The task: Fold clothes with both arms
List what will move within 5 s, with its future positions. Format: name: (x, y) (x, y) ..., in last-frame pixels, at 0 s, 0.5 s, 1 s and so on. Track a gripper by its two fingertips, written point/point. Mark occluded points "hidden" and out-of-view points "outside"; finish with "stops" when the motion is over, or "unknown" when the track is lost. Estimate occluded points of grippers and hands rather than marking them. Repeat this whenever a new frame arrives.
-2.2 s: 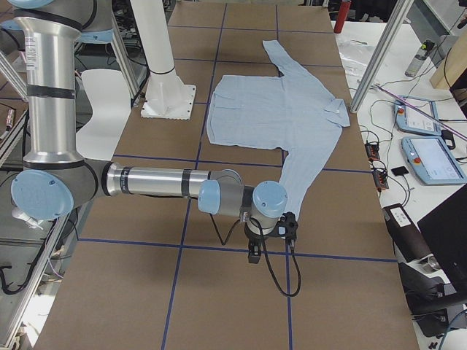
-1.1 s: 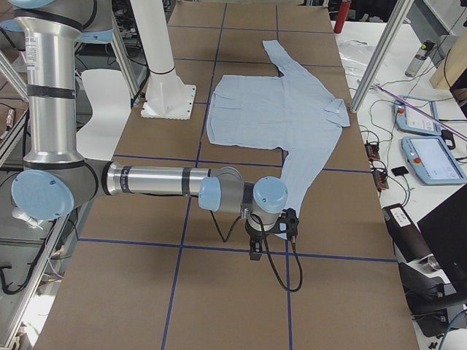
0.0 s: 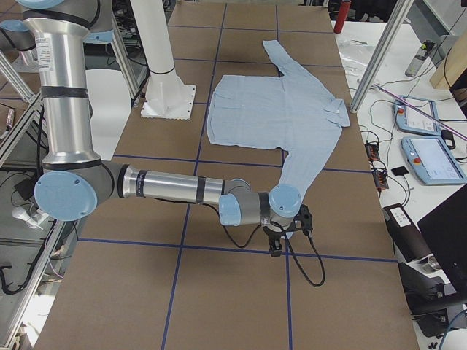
robot's right gripper: (268, 224)/(272, 249) (275, 214)/(277, 237) (280, 208)/(281, 228) (277, 213)/(278, 233) (274, 217)/(275, 236) (272, 220)/(272, 237) (270, 222)/(271, 236) (270, 224)/(270, 234) (270, 226)/(270, 230) (271, 220)/(271, 222) (280, 196)/(280, 197)

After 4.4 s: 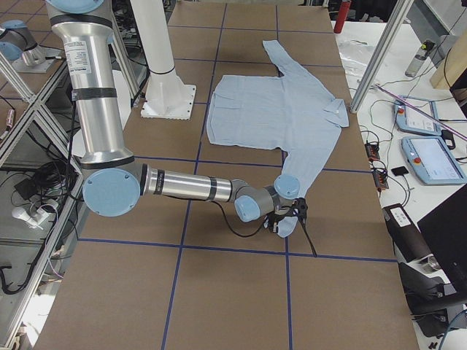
light blue shirt: (282, 122) (281, 119) (280, 117) (279, 114) (278, 112) (277, 110) stops
robot's left gripper: outside outside outside outside outside outside/(277, 0) outside/(276, 0) outside/(278, 1) outside/(280, 1) (284, 3)/(285, 8) (277, 21)/(280, 25)
robot's right gripper: (270, 223)/(270, 225) (277, 204)/(277, 205) (294, 161)/(294, 162) (302, 109)/(303, 110) (306, 85)/(306, 85) (300, 81)/(300, 81) (295, 81)/(295, 82) (290, 71)/(293, 76) (288, 67)/(294, 78) (290, 72)/(293, 84) (291, 90)/(294, 102)

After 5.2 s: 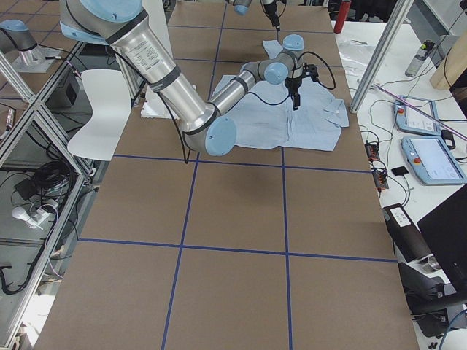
robot's left gripper: (274, 26)/(278, 31) (269, 35)/(273, 41) (266, 37)/(268, 42) (264, 37)/(266, 42) (264, 38)/(266, 42) (263, 39)/(265, 42) (263, 39)/(265, 43) (263, 41)/(264, 43) (264, 42)/(264, 42) (265, 41)/(265, 42) (272, 37)/(272, 37)
robot's right gripper: (291, 97)/(295, 109) (291, 110)/(296, 125) (290, 112)/(295, 127) (290, 112)/(295, 127) (290, 112)/(294, 127) (290, 112)/(294, 127) (290, 113)/(294, 127) (290, 113)/(294, 127) (290, 113)/(294, 127) (289, 113)/(294, 128) (284, 119)/(289, 134)

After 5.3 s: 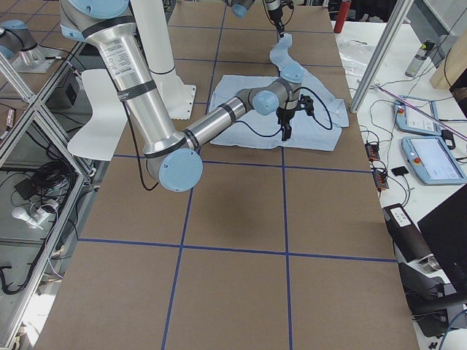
robot's left gripper: (283, 37)/(283, 37) (296, 41)/(297, 41) (304, 62)/(304, 62) (294, 81)/(294, 81) (290, 92)/(290, 92) (287, 103)/(287, 103) (272, 114)/(275, 116) (278, 104)/(283, 107) (274, 82)/(279, 85) (267, 59)/(269, 64) (262, 51)/(264, 56)
robot's right gripper: (280, 125)/(283, 141) (275, 140)/(279, 155) (272, 149)/(278, 165) (272, 152)/(277, 168) (271, 154)/(276, 170) (270, 155)/(276, 171) (273, 149)/(278, 165) (276, 143)/(281, 159) (272, 126)/(274, 142) (260, 117)/(260, 133) (246, 124)/(244, 138)

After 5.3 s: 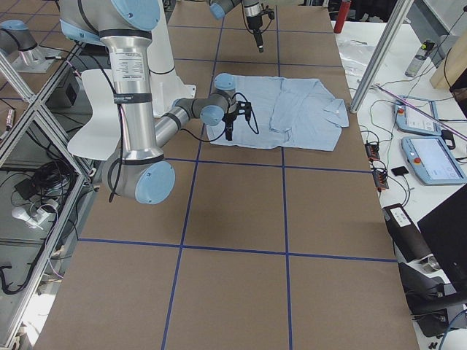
robot's left gripper: (260, 47)/(262, 52) (258, 47)/(260, 52) (258, 47)/(260, 52) (258, 47)/(260, 52) (258, 47)/(260, 52) (258, 47)/(260, 52) (258, 47)/(260, 52) (258, 47)/(260, 52) (258, 47)/(260, 52) (254, 49)/(257, 54) (233, 64)/(236, 71)
robot's right gripper: (231, 125)/(230, 140) (219, 128)/(219, 142) (218, 135)/(217, 148) (216, 139)/(215, 147) (214, 139)/(214, 146) (214, 140)/(213, 146) (214, 141)/(213, 147) (213, 141)/(213, 147) (213, 142)/(213, 142) (216, 138)/(216, 138) (222, 135)/(222, 135)

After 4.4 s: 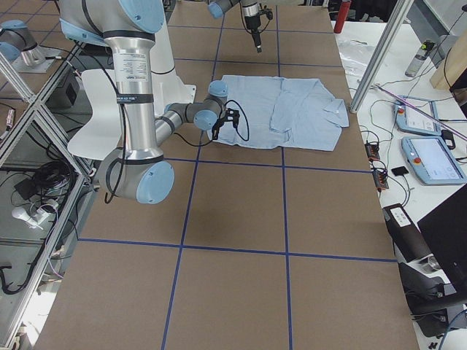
robot's left gripper: (257, 47)/(259, 53) (237, 62)/(240, 67) (230, 68)/(233, 75) (229, 71)/(232, 79) (229, 74)/(231, 80) (229, 74)/(230, 80) (229, 74)/(230, 80) (228, 74)/(229, 80) stops
robot's right gripper: (215, 139)/(215, 139) (221, 136)/(221, 136) (223, 133)/(223, 133) stops

